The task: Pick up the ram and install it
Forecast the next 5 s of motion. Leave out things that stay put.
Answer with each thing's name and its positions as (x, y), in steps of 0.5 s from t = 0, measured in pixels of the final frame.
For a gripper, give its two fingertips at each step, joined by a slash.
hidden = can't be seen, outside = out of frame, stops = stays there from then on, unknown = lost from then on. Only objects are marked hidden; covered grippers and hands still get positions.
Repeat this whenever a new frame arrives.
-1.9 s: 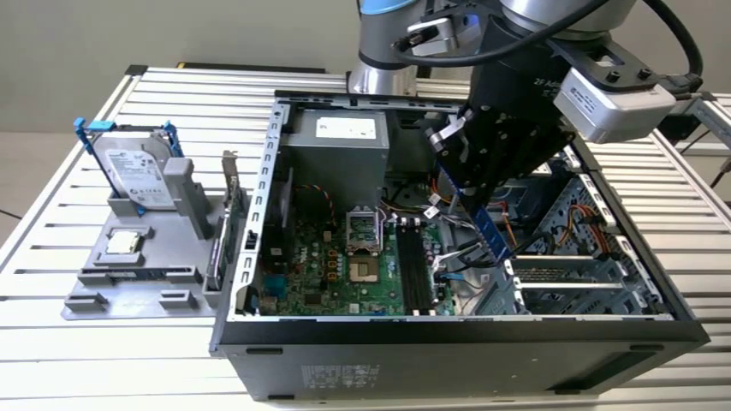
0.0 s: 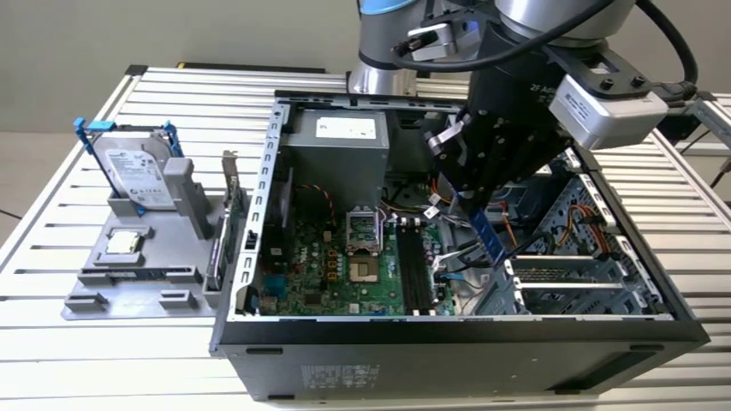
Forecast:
blue RAM stick: (471, 216) (468, 219) (466, 222) (465, 224) (464, 226) (462, 227) stops
gripper: (470, 208)/(470, 208) (468, 211)/(468, 211) (467, 215)/(467, 215) (465, 218)/(465, 218) (464, 221)/(464, 221) (463, 223)/(463, 223) (462, 226)/(462, 226) stops

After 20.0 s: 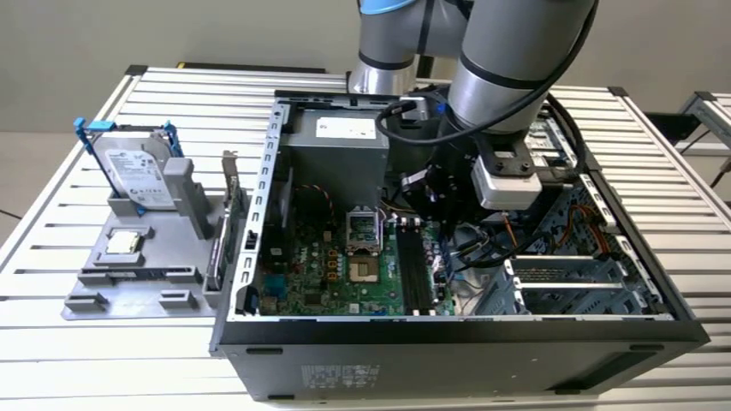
blue RAM stick: (440, 235) (439, 237) (438, 238) (437, 240) (436, 241) (435, 244) (434, 246) (432, 247) stops
gripper: (441, 235)/(441, 235) (440, 236)/(440, 236) (439, 237)/(439, 237) (437, 238)/(437, 238) (435, 240)/(435, 240) (434, 242)/(434, 242) (433, 243)/(433, 243) (432, 245)/(432, 245) stops

